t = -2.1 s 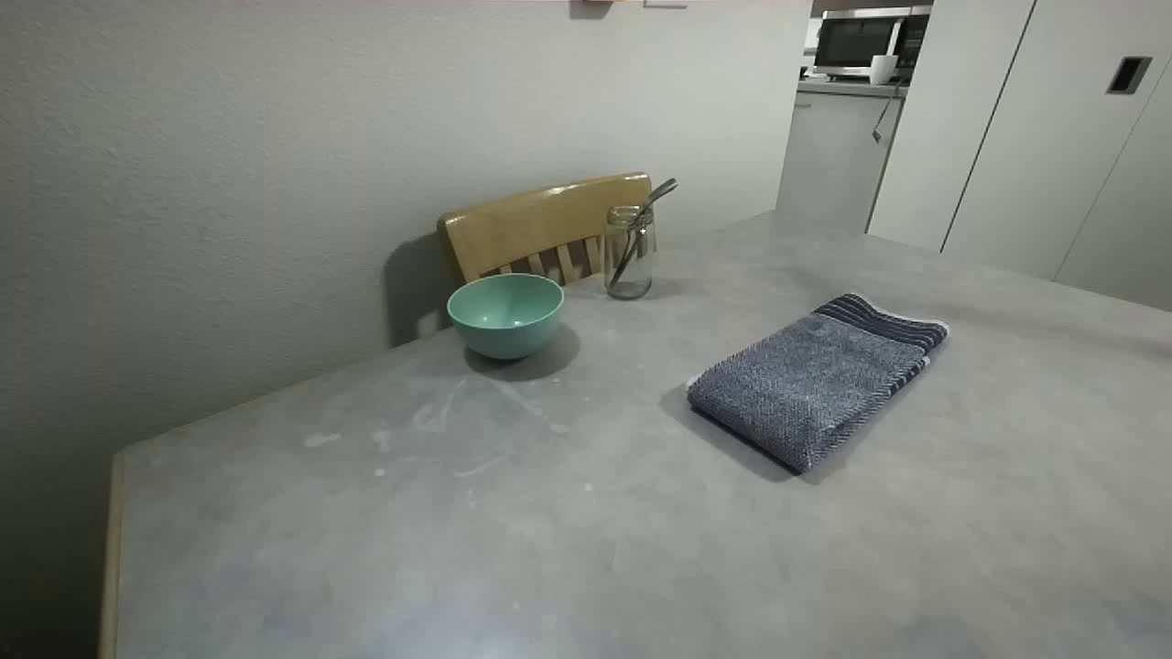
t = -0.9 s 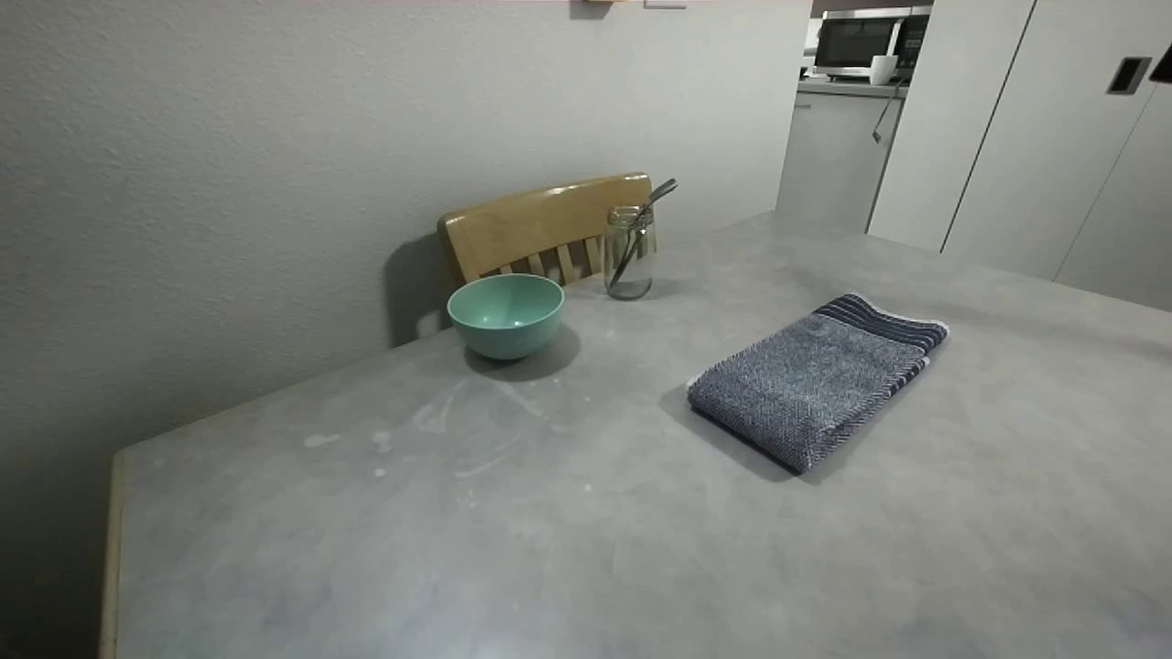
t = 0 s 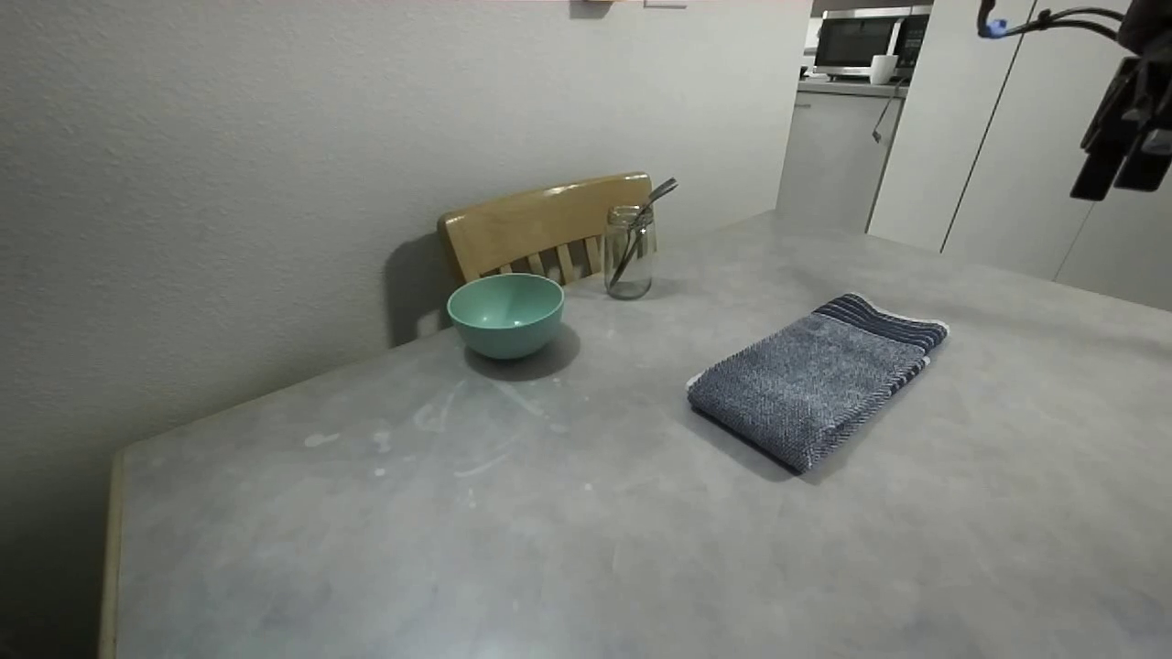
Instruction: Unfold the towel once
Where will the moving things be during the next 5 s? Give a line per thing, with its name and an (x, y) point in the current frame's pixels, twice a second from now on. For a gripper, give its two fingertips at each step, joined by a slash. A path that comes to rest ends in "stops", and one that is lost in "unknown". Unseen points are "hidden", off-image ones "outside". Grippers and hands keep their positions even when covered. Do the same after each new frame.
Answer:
gripper: (1084, 197)/(1131, 190) (1081, 194)/(1127, 187) (1079, 185)/(1129, 182) (1101, 193)/outside stops

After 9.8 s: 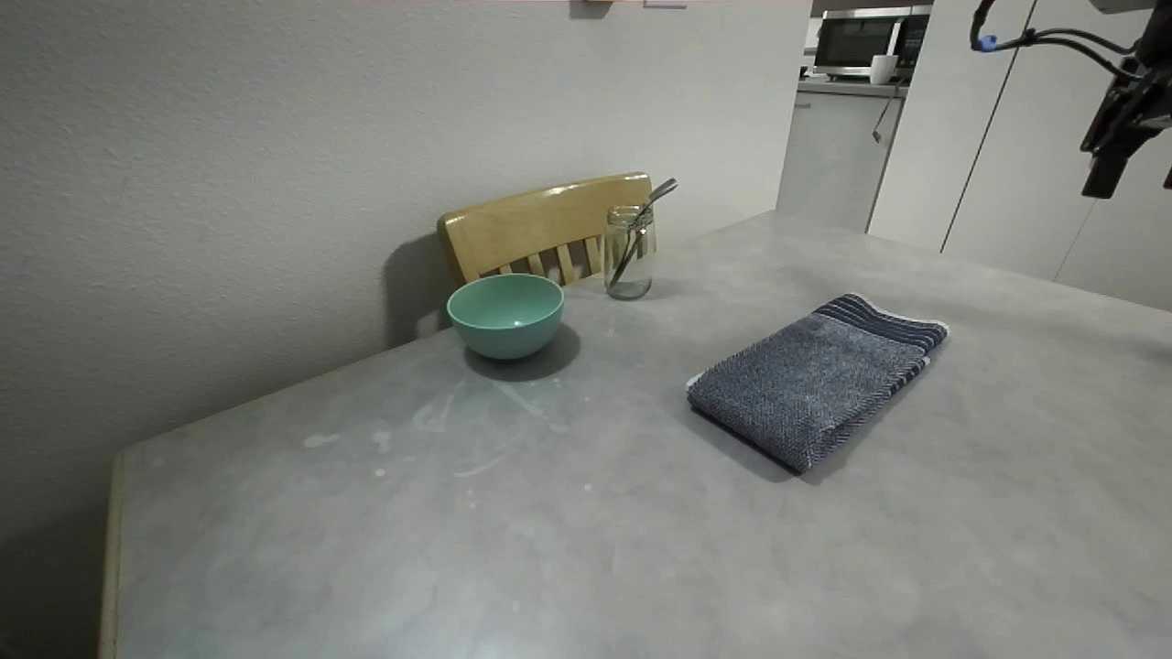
gripper: (1096, 196)/outside (1096, 196)/outside (1096, 196)/outside (1096, 196)/outside (1096, 196)/outside (1096, 196)/outside (1096, 196)/outside (1105, 194)/outside (1075, 232)/(1143, 235) (1035, 241)/(1071, 240) (978, 279)/(979, 282)

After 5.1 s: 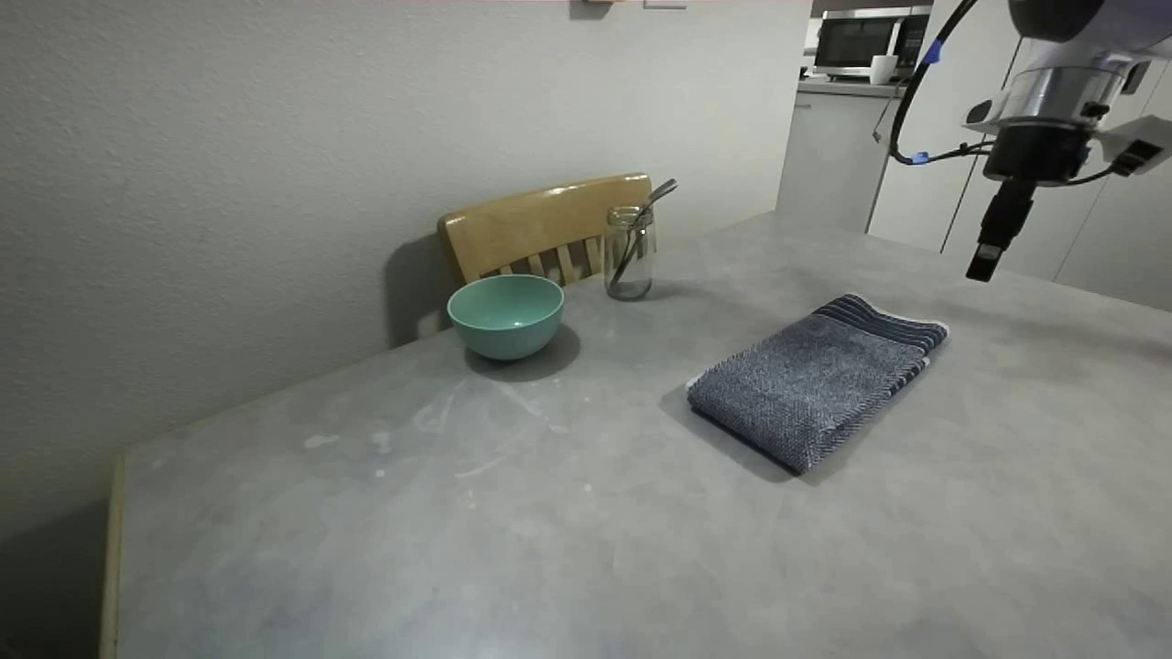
blue striped towel: (819, 379) (819, 379) (819, 379) (819, 379) (819, 379) (819, 379) (819, 378) (819, 374) (819, 370) (818, 361) (817, 351)
gripper: (978, 279)/(979, 281) (969, 274)/(961, 278) (956, 306)/(934, 311) (938, 323)/(915, 321) (926, 324)/(908, 308) (919, 326)/(905, 304) (899, 329)/(888, 309) (890, 332)/(884, 324) (887, 302)/(885, 301) (908, 258)/(907, 257) (871, 244)/(870, 244)

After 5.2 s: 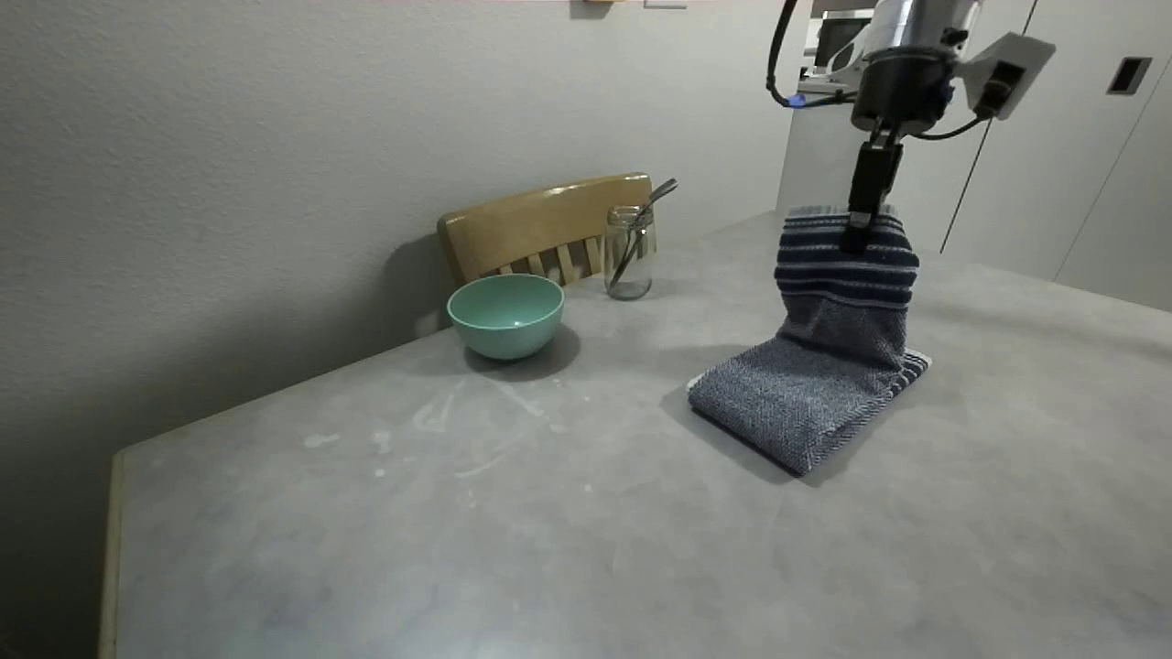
blue striped towel: (817, 348) (806, 355) (794, 362) (781, 370) (747, 397) (712, 425) (680, 449) (654, 464) stops
gripper: (852, 252)/(852, 252) (803, 267)/(803, 267) (767, 274)/(766, 275) (701, 315)/(699, 316) (600, 353)/(596, 355) (568, 382)/(564, 383) (544, 396)/(540, 398) (563, 412)/(537, 425) (592, 378)/(544, 400) (622, 384)/(583, 397) (669, 338)/(632, 346)

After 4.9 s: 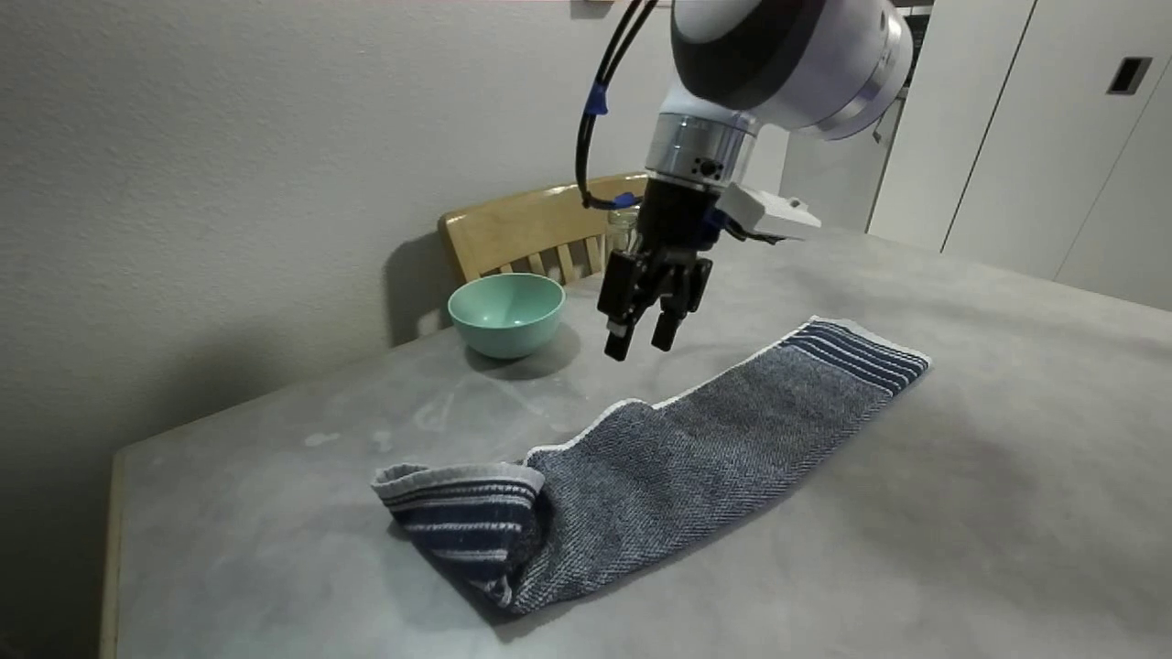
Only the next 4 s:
blue striped towel: (650, 467) (650, 467) (650, 467) (650, 467) (650, 467) (641, 474) (626, 485) stops
gripper: (657, 348)/(617, 357) (658, 360)/(639, 363) (619, 405)/(618, 405) (593, 466)/(589, 469) (560, 503)/(559, 503) (524, 496)/(524, 497) (540, 478)/(539, 478) (558, 460)/(551, 460) (561, 360)/(533, 375)

